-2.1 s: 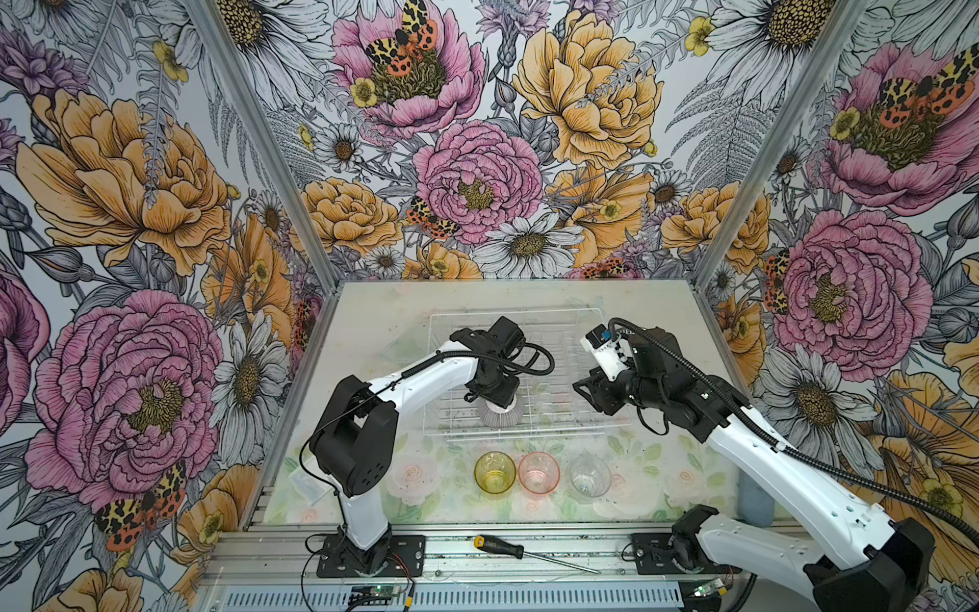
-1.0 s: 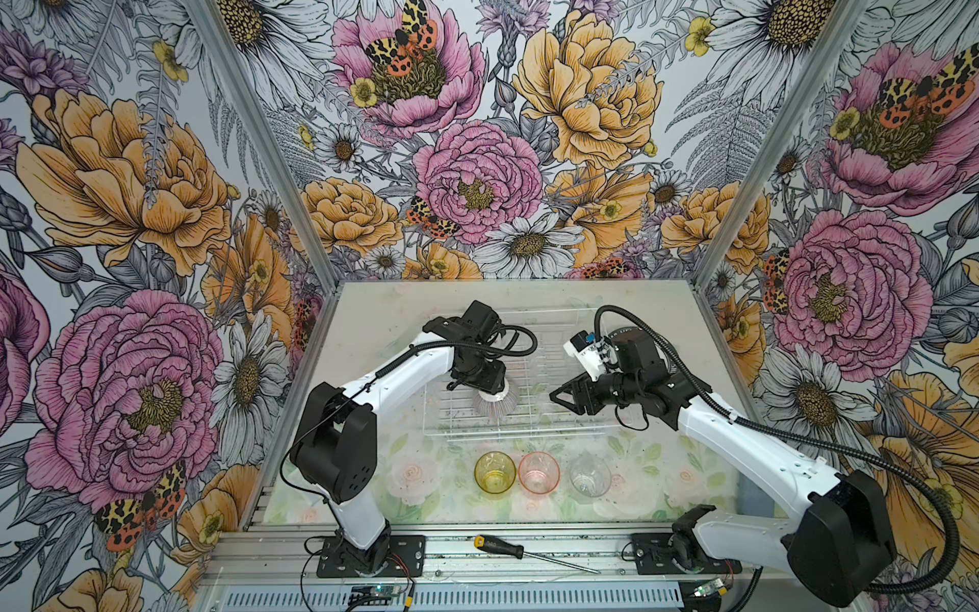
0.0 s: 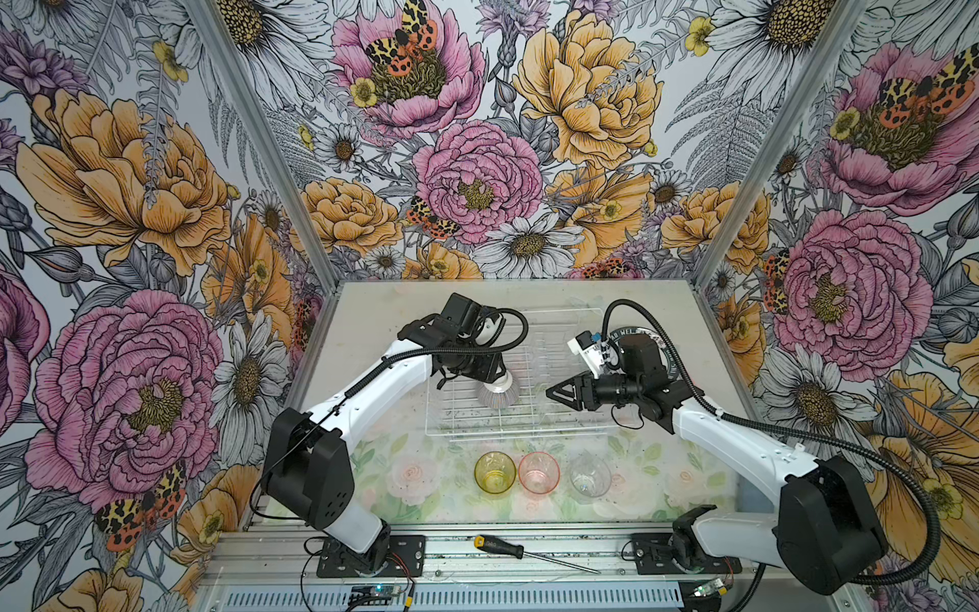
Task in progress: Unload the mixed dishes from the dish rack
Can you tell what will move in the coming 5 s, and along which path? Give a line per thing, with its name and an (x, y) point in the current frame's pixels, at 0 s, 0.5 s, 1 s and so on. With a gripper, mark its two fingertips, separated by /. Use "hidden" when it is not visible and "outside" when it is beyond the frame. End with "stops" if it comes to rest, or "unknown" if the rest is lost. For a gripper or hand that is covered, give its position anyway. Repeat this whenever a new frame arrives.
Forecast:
purple striped bowl: (496, 389) (493, 390) (493, 390) (493, 390) (494, 389) (495, 389) (496, 388) (496, 386) (498, 382) (503, 370) (518, 361)
robot's left gripper: (490, 369)/(505, 373) (480, 369)/(507, 380) (487, 372)/(510, 381) (487, 375)/(509, 384) (488, 374)/(509, 383) (489, 372)/(510, 381) (493, 372)/(509, 379) (490, 370)/(506, 377) (491, 369)/(508, 375) (493, 357)/(509, 361) (503, 352)/(518, 355)
robot's right gripper: (547, 392)/(556, 389) (555, 383)/(564, 380) (564, 375)/(573, 372) (566, 373)/(575, 370) (568, 374)/(577, 372) (569, 373)/(578, 371) (570, 373)/(579, 371) (569, 375)/(577, 373) (564, 379)/(571, 379) (560, 380)/(566, 380) (553, 379)/(557, 378)

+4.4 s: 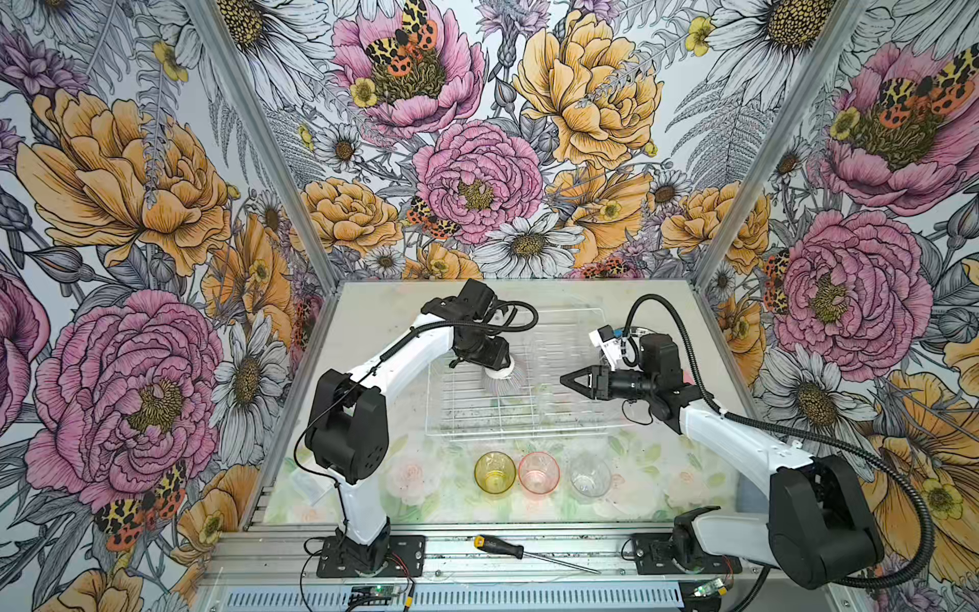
purple striped bowl: (500, 372) (515, 363) (529, 353) (538, 349) (541, 347) (541, 348) (541, 347) (533, 348) (503, 369) hidden hidden
robot's left gripper: (492, 360)/(508, 365) (501, 353)/(516, 357) (511, 342)/(525, 344) (519, 338)/(532, 340) (523, 338)/(535, 339) (524, 335)/(536, 337) (521, 333)/(532, 334) (469, 320)/(490, 322) (403, 337)/(430, 333) (373, 338)/(400, 329) (371, 334)/(398, 326)
robot's right gripper: (561, 380)/(567, 380) (554, 380)/(559, 379) (549, 376)/(552, 376) (547, 362)/(548, 362) (546, 351)/(546, 351) (543, 345)/(543, 346) (540, 346)/(540, 346) (531, 340)/(532, 340) (485, 406)/(486, 404) (457, 517)/(457, 513) (449, 520)/(448, 517)

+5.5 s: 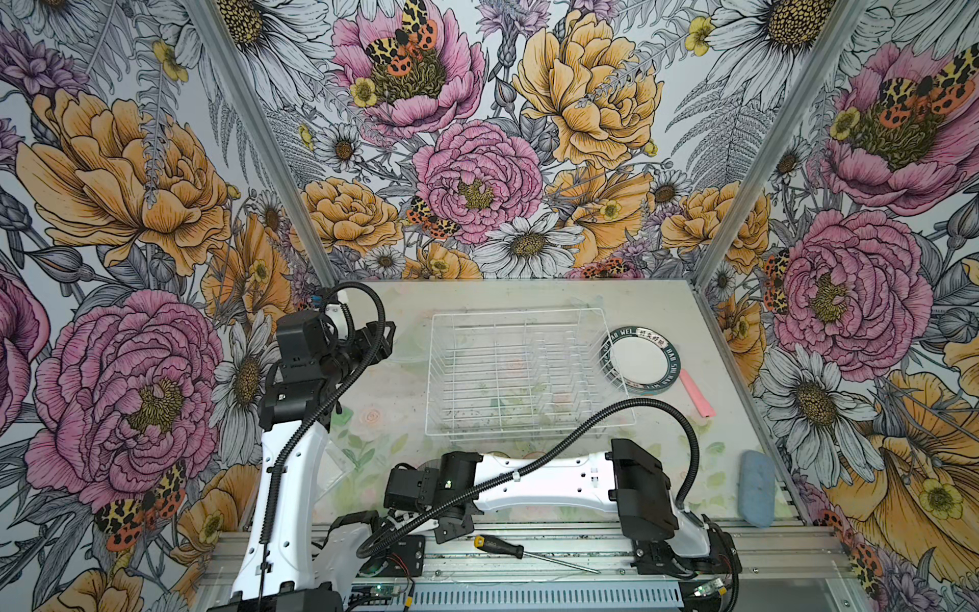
robot's left gripper: (367, 334)/(394, 326) (370, 333)/(396, 326) (370, 333)/(396, 326) (371, 333)/(397, 326) (371, 332)/(397, 326) (371, 333)/(397, 326) (371, 334)/(398, 327) (369, 340)/(405, 331) (371, 360)/(408, 356) stops
robot's right gripper: (446, 512)/(445, 509) (447, 495)/(447, 492) (448, 485)/(447, 482) (448, 476)/(448, 473) (449, 491)/(447, 478) (449, 492)/(445, 471) (445, 470)/(443, 447) (573, 341)/(592, 326) (636, 334)/(659, 333) (660, 330)/(683, 333) (667, 357)/(689, 363)

